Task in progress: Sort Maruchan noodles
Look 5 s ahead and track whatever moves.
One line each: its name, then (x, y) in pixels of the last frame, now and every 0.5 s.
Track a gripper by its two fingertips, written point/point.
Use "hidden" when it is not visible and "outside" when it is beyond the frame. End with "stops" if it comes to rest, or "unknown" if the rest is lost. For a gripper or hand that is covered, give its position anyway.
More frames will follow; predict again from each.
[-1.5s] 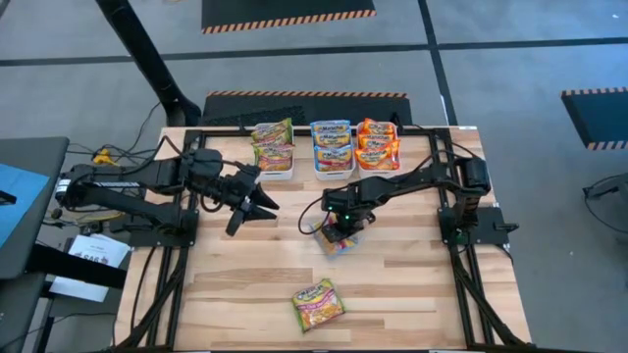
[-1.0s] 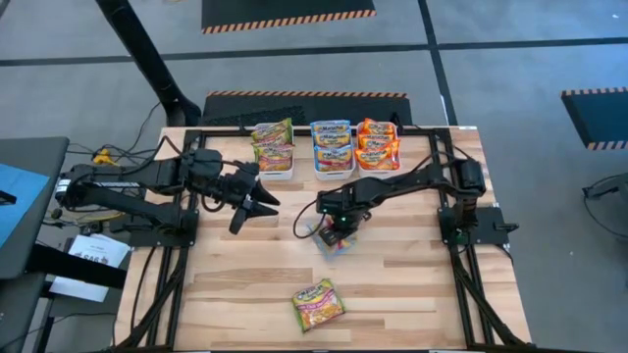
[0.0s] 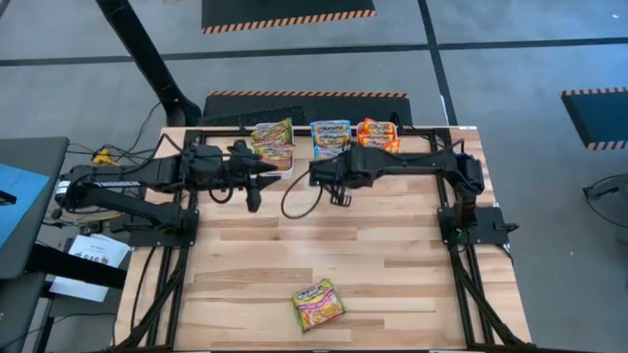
robot's left gripper: (279, 169)/(281, 176) (275, 156)/(279, 163) stops
robot's right gripper: (343, 170)/(343, 170) (341, 145)/(341, 144) (341, 146)/(341, 146) (340, 150)/(340, 148) (345, 154)/(346, 145) (330, 169)/(333, 162) (331, 167)/(334, 161) (329, 167)/(332, 161) (332, 172)/(335, 166) (329, 174)/(332, 170) (330, 167)/(333, 163)

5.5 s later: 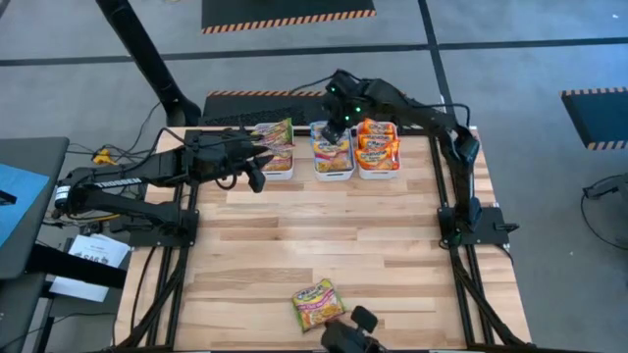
robot's left gripper: (269, 149)/(273, 155) (267, 145)/(272, 151) (267, 145)/(272, 151) (267, 145)/(272, 151) (273, 158)/(276, 164) (275, 180)/(277, 187) (274, 189)/(276, 197) (275, 219)/(275, 226) (275, 228)/(274, 235) (281, 216)/(282, 222) (289, 221)/(291, 227)
robot's right gripper: (327, 131)/(331, 126) (330, 136)/(334, 132) (330, 150)/(334, 145) (333, 144)/(337, 139) (343, 150)/(347, 144) (352, 186)/(355, 181) (358, 229)/(362, 224) (342, 254)/(342, 247) (334, 250)/(332, 237) (319, 269)/(315, 255) (312, 292)/(306, 279)

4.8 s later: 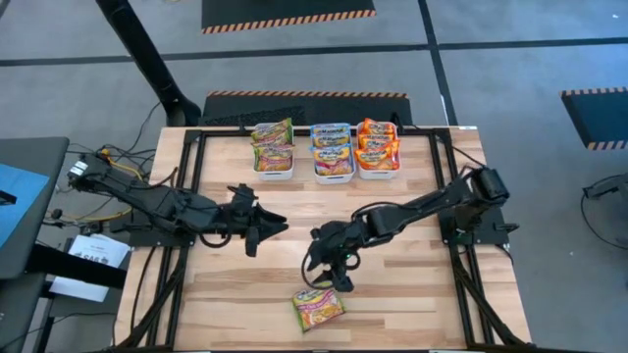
green and pink Maruchan noodle packet: (318, 305) (318, 305) (318, 305) (319, 305) (318, 312) (316, 305) (310, 289) (299, 264) (280, 220) (272, 187) (273, 162)
robot's left gripper: (287, 220)/(288, 226) (290, 224)/(292, 230) (290, 221)/(292, 228) (290, 219)/(292, 226) (290, 219)/(292, 226) (289, 214)/(292, 220) (290, 201)/(293, 207) (274, 169)/(277, 175) (246, 150)/(249, 156) (241, 160)/(244, 166) (253, 166)/(257, 171)
robot's right gripper: (313, 284)/(308, 271) (314, 297)/(309, 284) (317, 298)/(312, 285) (320, 297)/(316, 284) (323, 298)/(320, 286) (325, 295)/(324, 290) (322, 287)/(322, 287) (307, 261)/(307, 261) (286, 226)/(286, 225) (279, 175)/(279, 174) (284, 143)/(284, 143)

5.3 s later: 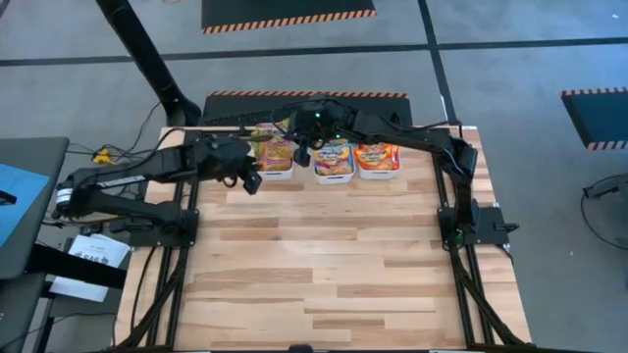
robot's right gripper: (283, 137)/(283, 137) (281, 141)/(281, 141) (281, 148)/(281, 148) (278, 151)/(278, 151) (278, 149)/(278, 149) (277, 151)/(278, 148) (278, 153)/(281, 144) (295, 162)/(299, 153) (286, 168)/(289, 160) (279, 168)/(283, 160) (280, 170)/(284, 162)

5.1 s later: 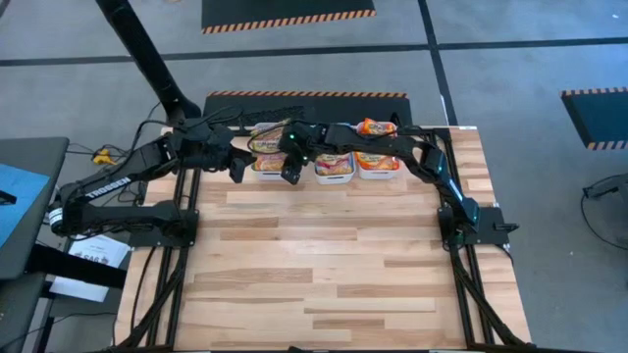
robot's right gripper: (281, 169)/(285, 161) (271, 171)/(275, 163) (273, 167)/(277, 161) (270, 166)/(271, 165) (273, 171)/(273, 171) (276, 162)/(276, 161) (276, 170)/(276, 169) (274, 154)/(274, 153) (273, 155)/(274, 155) (277, 162)/(278, 161) (283, 154)/(284, 153)

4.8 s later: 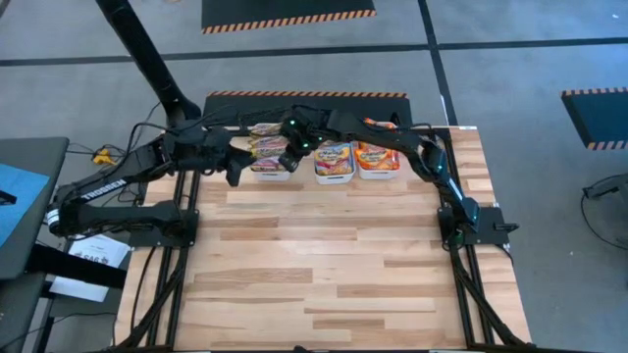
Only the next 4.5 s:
robot's left gripper: (253, 155)/(256, 159) (251, 183)/(252, 189) (241, 201)/(240, 208) (246, 208)/(245, 214) stops
robot's right gripper: (283, 157)/(284, 155) (284, 155)/(285, 154) (279, 174)/(279, 172) (296, 162)/(296, 160) (379, 146)/(379, 143) (405, 182)/(405, 179) (404, 205)/(404, 202) (405, 209)/(404, 207) (397, 218)/(396, 216) (396, 220)/(396, 218)

